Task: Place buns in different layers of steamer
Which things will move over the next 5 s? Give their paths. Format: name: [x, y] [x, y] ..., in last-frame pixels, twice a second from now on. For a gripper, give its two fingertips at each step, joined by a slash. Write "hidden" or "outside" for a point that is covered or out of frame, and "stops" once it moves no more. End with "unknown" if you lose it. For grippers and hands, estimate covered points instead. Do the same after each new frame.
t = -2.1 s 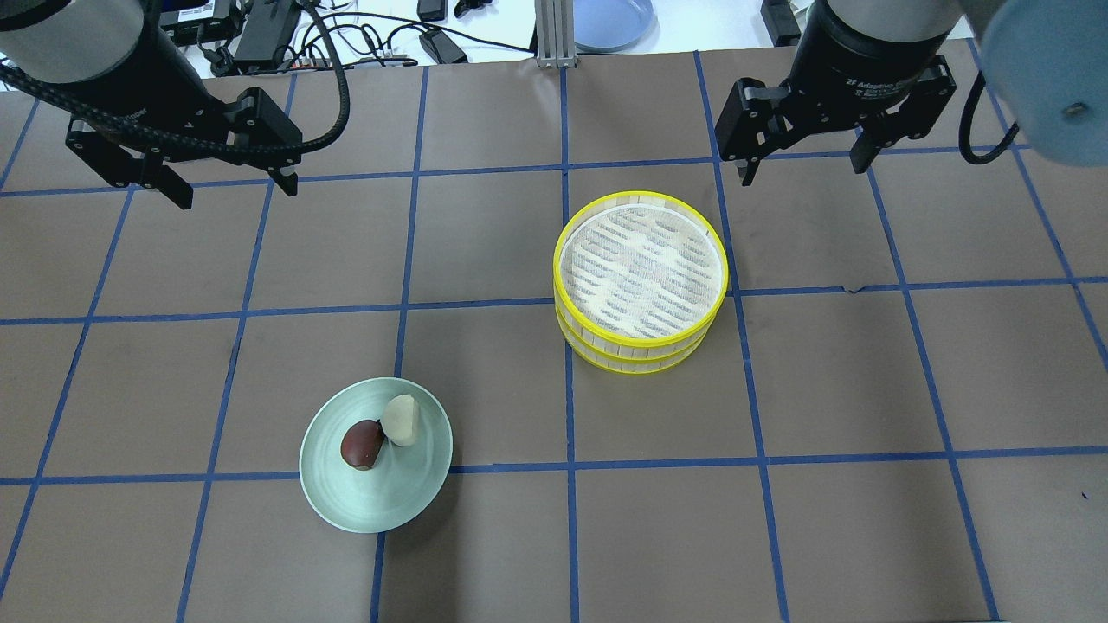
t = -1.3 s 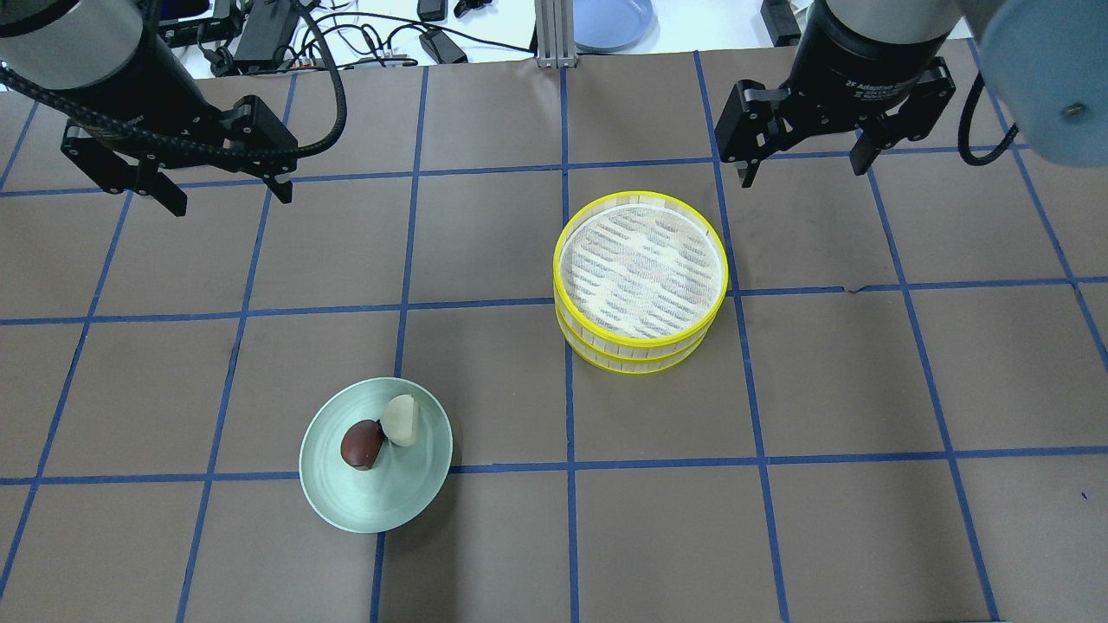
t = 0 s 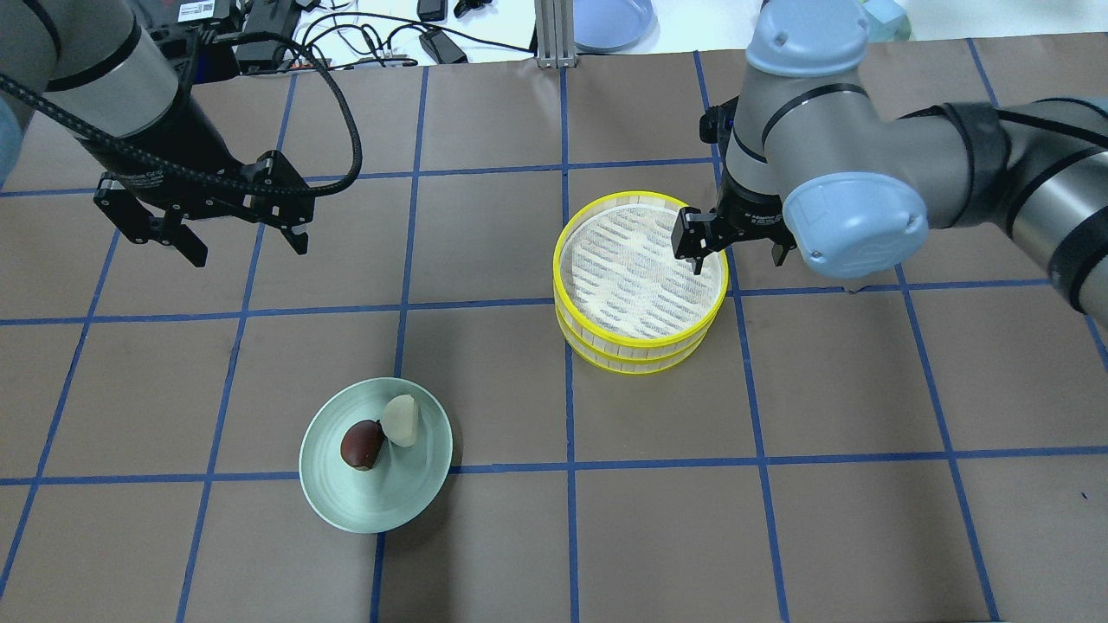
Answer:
yellow-rimmed steamer tray: [641, 273] [641, 273] [640, 277] [640, 280] [646, 274] [659, 261] [713, 250] [766, 240] [796, 250] [802, 254] [801, 257]
white bun: [400, 419] [400, 419] [400, 419] [400, 419] [400, 419] [399, 416] [397, 403] [395, 390] [409, 306] [493, 258] [566, 249]
robot's left gripper: [209, 259]/[302, 247] [232, 293]/[321, 281] [279, 364]/[360, 354] [325, 394]/[399, 389] [351, 403]/[415, 399] [368, 406]/[428, 401] [388, 408]/[420, 405] [392, 382]/[400, 381] [388, 293]/[395, 291] [485, 233]/[489, 231] [568, 236]/[572, 233]
robot's right gripper: [700, 266]/[775, 259] [690, 281]/[748, 276] [712, 281]/[723, 280] [721, 278]/[728, 278] [723, 289]/[729, 290] [735, 269]/[741, 270] [786, 238]/[792, 239] [852, 240]/[858, 240] [880, 246]/[886, 246] stops

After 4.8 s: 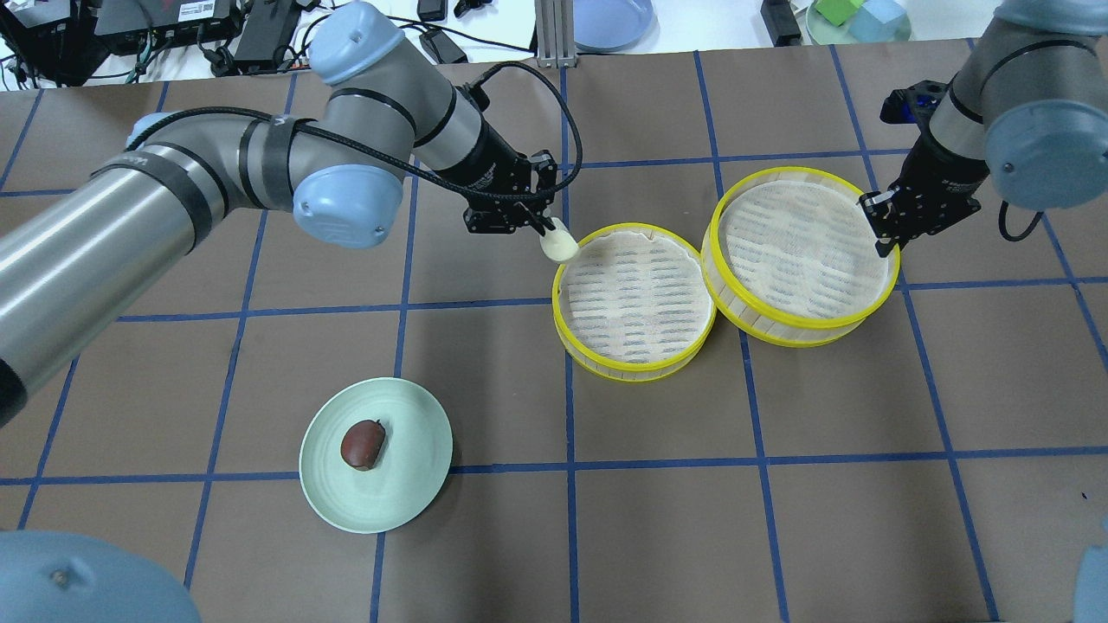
yellow-rimmed steamer tray: [802, 256] [800, 257] [792, 260] [766, 267] [722, 274] [660, 278] [641, 279] stops
white bun: [557, 241] [581, 264] [594, 270] [594, 270] [594, 270] hidden hidden hidden hidden hidden hidden
brown bun: [362, 443] [362, 443] [362, 443] [362, 443] [362, 443] [362, 443] [362, 443] [362, 443] [362, 443] [360, 437] [358, 395]
robot's left gripper: [543, 228]/[547, 225] [589, 239]/[594, 236] [565, 247]/[611, 211] [489, 235]/[549, 208] [359, 259]/[427, 254] [305, 349]/[370, 358] [313, 402]/[376, 411] [323, 423]/[384, 431] [329, 432]/[389, 440] [340, 442]/[384, 445] [353, 393]/[366, 393]
robot's right gripper: [882, 250]/[888, 250] [881, 251]/[888, 251] [880, 252]/[887, 252] [866, 261]/[872, 261] [804, 269]/[810, 269] [738, 282]/[744, 283] [723, 284]/[729, 284] [722, 285]/[728, 285] [722, 288]/[728, 288] [721, 289]/[727, 290] [703, 291]/[740, 292]

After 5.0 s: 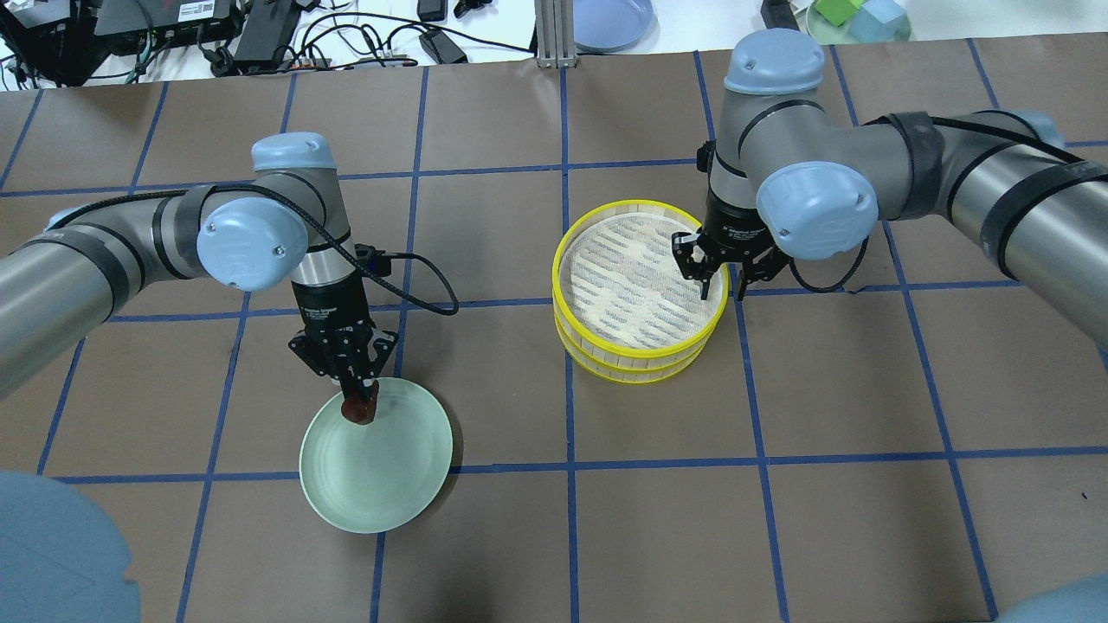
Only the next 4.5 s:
brown bun: [358, 403] [360, 312] [423, 232] [536, 213] [589, 231] [606, 256] [604, 269] stops
robot's left gripper: [353, 399]/[367, 400] [352, 309]/[363, 308] [414, 225]/[421, 223] [527, 203]/[534, 199] [597, 227]/[603, 223] [595, 243]/[635, 218] [565, 228]/[628, 190] [420, 172]/[495, 158] [257, 162]/[348, 154] [189, 188]/[286, 184]
robot's right gripper: [706, 292]/[737, 293] [698, 254]/[770, 255] [734, 199]/[825, 202] [761, 129]/[867, 133] [767, 154]/[874, 158] [765, 146]/[870, 151] [766, 123]/[869, 129] [765, 128]/[868, 133] stops

